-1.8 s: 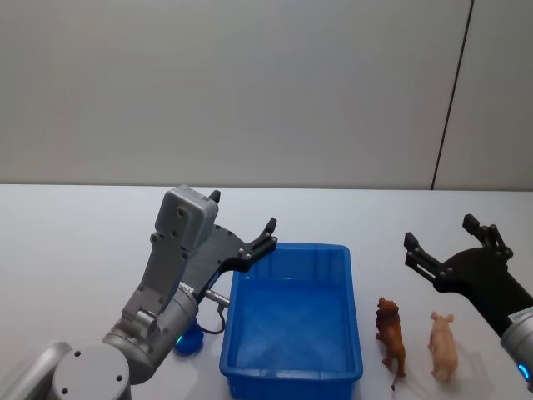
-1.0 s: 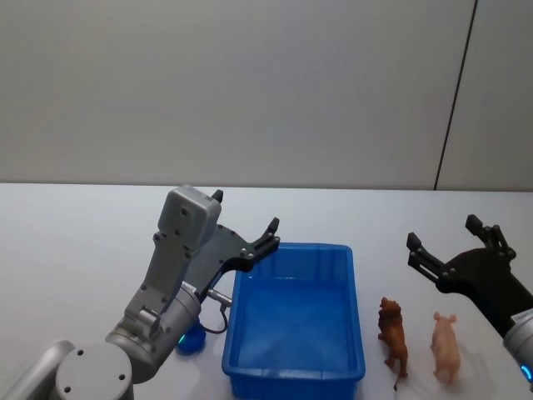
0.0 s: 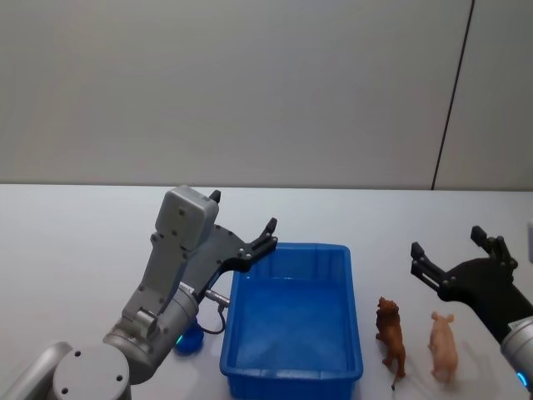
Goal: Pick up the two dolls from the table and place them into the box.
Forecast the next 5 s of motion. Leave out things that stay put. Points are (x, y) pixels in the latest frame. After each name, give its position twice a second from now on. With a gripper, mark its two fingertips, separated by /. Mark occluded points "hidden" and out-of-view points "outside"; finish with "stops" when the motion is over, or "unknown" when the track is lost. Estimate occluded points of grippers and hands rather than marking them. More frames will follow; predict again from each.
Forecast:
pink toy pig: (443, 346) (443, 346) (443, 346) (443, 346) (444, 345) (447, 331) (446, 292) (418, 260) (362, 250) (317, 307) (308, 318)
right gripper: (415, 243)/(476, 227) (418, 277)/(478, 262) (419, 316)/(477, 303) (418, 335)/(474, 324) (425, 348)/(466, 340) (433, 339)/(463, 334) (434, 303)/(462, 297) (406, 273)/(434, 265) (353, 265)/(377, 253) (285, 289)/(318, 266) (280, 296)/(322, 267)

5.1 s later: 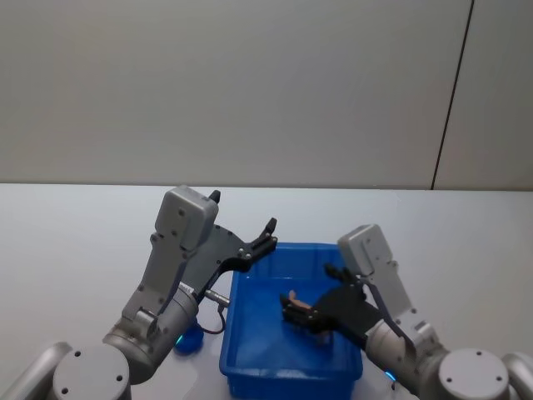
pink toy pig: (308, 318) (308, 318) (308, 318) (308, 318) (308, 318) (308, 318) (308, 318) (308, 318) (288, 335) (275, 346) (275, 346)
brown toy lion: (391, 336) (391, 336) (391, 336) (391, 336) (391, 336) (389, 326) (386, 288) (348, 280) (320, 294) (315, 303) (315, 303)
right gripper: (282, 297)/(326, 267) (333, 299)/(382, 271) (363, 314)/(415, 292) (375, 330)/(428, 313) (373, 343)/(413, 333) (381, 337)/(406, 331) (381, 302)/(403, 296) (347, 277)/(371, 263) (304, 272)/(341, 251) (312, 274)/(359, 253) (353, 274)/(405, 256)

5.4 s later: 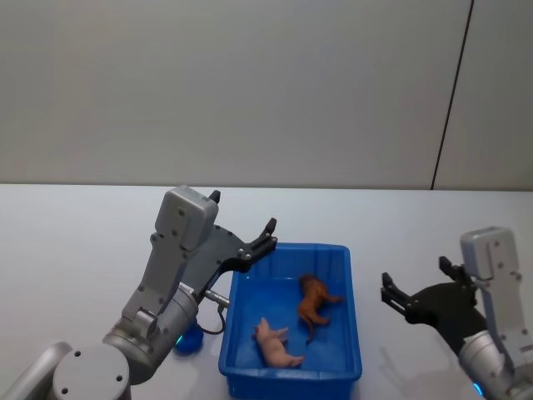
small round blue toy: (187, 335) (187, 335) (187, 335) (187, 335) (187, 335) (187, 335) (188, 335) (190, 336) (192, 317) (201, 275) (229, 245)
left gripper: (217, 192)/(274, 219) (204, 202)/(262, 227) (175, 231)/(231, 251) (155, 264)/(209, 281) (157, 281)/(209, 299) (162, 297)/(209, 315) (173, 305)/(209, 321) (182, 312)/(203, 321) (187, 297)/(202, 303) (197, 257)/(210, 263) (225, 227)/(237, 234)
right gripper: (386, 274)/(442, 258) (406, 277)/(466, 262) (411, 277)/(471, 262) stops

